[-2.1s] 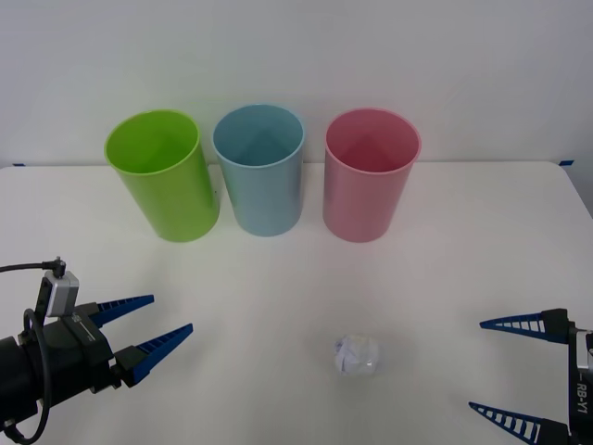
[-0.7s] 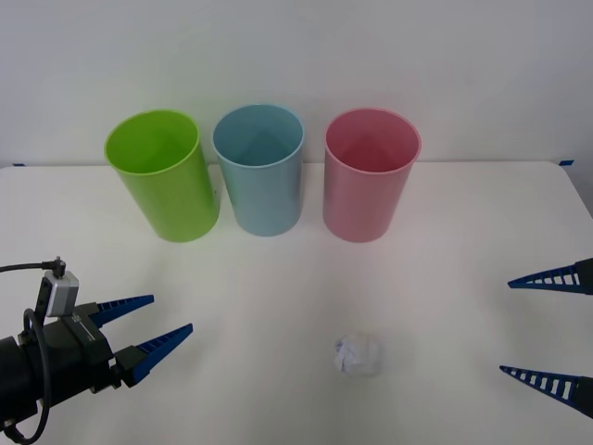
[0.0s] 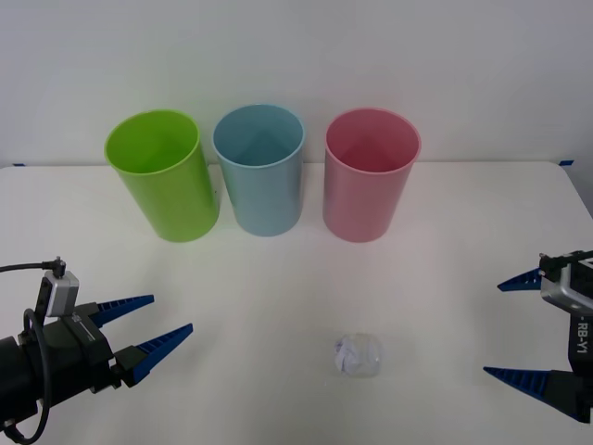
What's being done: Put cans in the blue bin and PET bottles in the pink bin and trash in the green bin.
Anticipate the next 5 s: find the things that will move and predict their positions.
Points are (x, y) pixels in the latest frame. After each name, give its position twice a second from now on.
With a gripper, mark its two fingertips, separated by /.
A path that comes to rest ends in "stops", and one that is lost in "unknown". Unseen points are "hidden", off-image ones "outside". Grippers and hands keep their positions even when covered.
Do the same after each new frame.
robot's right gripper: (494, 369)/(505, 293) (458, 363)/(471, 294) (435, 370)/(446, 304) (413, 373)/(424, 309) (392, 374)/(405, 313) (380, 378)/(393, 318) (366, 381)/(381, 323) (358, 381)/(373, 324) (353, 383)/(368, 327) (345, 384)/(361, 329) (343, 385)/(358, 329)

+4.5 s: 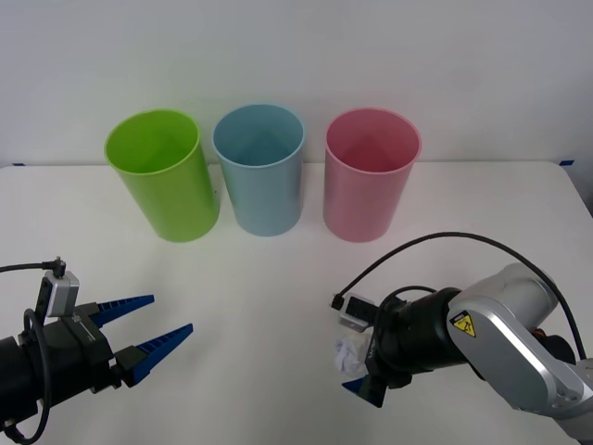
crumpled white paper ball: (358, 355) (357, 354) (357, 354) (356, 348) (365, 326) (377, 277) (350, 202) (282, 132) (211, 95) (157, 86) (133, 93)
robot's right gripper: (345, 384)/(361, 329) (343, 385)/(358, 329) (347, 368)/(353, 347) (348, 362)/(351, 349) (351, 338)/(356, 324) (366, 297)/(371, 285) (338, 213)/(345, 202) (263, 142)/(271, 132) (192, 101)/(203, 93) (140, 92)/(152, 85) (112, 102)/(125, 95)

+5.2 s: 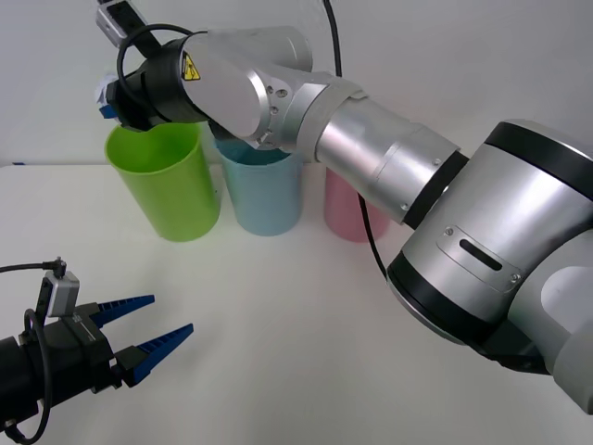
crumpled white paper ball: (123, 96) (141, 96) (147, 106) (150, 115) (137, 108) (135, 106) (173, 169) hidden hidden hidden hidden
robot's right gripper: (110, 105)/(123, 98) (132, 97)/(145, 89) (135, 120)/(147, 112) (136, 124)/(148, 116) (122, 115)/(135, 108) (120, 115)/(136, 105) (98, 118)/(150, 86) (96, 115)/(148, 83) (96, 45)/(156, 18) (233, 39)/(279, 10) (352, 145)/(382, 99)

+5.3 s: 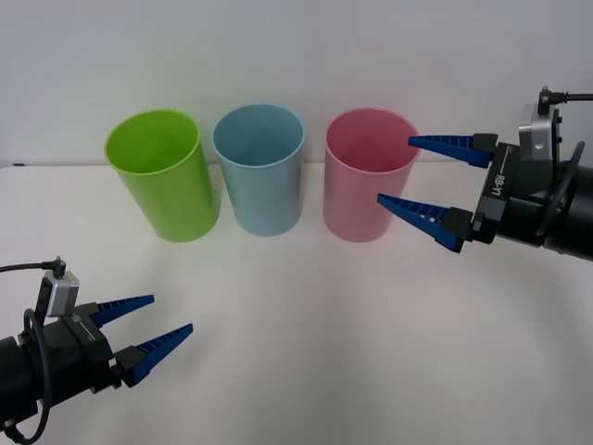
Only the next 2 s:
robot's right gripper: (384, 197)/(411, 145) (428, 281)/(448, 221) (446, 339)/(463, 275) (455, 367)/(468, 299) (456, 373)/(468, 305)

